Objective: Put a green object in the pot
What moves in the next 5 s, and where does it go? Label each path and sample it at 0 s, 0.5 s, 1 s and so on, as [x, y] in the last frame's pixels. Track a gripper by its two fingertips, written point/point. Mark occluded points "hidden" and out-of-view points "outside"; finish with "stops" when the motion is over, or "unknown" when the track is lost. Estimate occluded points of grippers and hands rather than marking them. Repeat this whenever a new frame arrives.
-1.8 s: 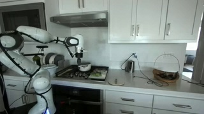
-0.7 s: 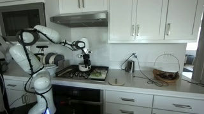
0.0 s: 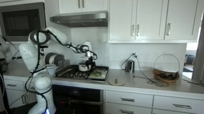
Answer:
gripper: [94, 70]/[89, 69] [95, 70]/[88, 70] [95, 70]/[89, 71] [96, 71]/[89, 72] [97, 73]/[90, 73] [97, 73]/[91, 73] [96, 73]/[90, 73] [95, 73]/[89, 73] [94, 73]/[90, 73] stops

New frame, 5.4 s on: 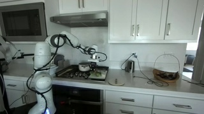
green vegetable piece: [94, 72] [94, 71] [95, 67] [93, 62] [90, 60] [88, 60] [87, 60] [86, 60] hidden hidden hidden
gripper: [94, 72]/[92, 72] [95, 70]/[93, 69] [96, 66]/[94, 66] [94, 61]/[93, 61] [91, 58]/[90, 59] [89, 59]/[87, 59] [87, 59]/[86, 59] [87, 59]/[85, 59] [88, 59]/[84, 59] [90, 58]/[84, 58] [91, 57]/[86, 57]

